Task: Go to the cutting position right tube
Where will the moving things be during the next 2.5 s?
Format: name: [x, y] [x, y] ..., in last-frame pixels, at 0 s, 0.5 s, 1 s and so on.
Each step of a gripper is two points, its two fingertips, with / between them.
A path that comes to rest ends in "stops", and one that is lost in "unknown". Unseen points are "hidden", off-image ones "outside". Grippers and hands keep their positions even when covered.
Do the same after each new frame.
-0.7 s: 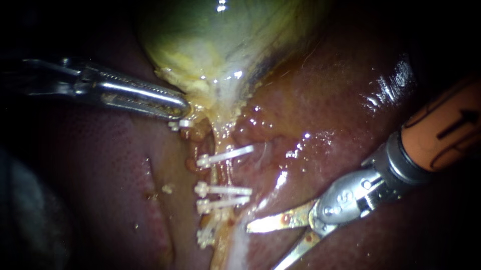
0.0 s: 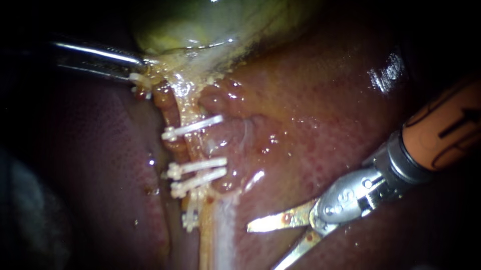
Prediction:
right gripper: [247, 228]/[271, 269] [246, 173]/[250, 221] [231, 137]/[225, 177] [210, 133]/[196, 168] [190, 147]/[172, 179] [172, 145]/[149, 173]

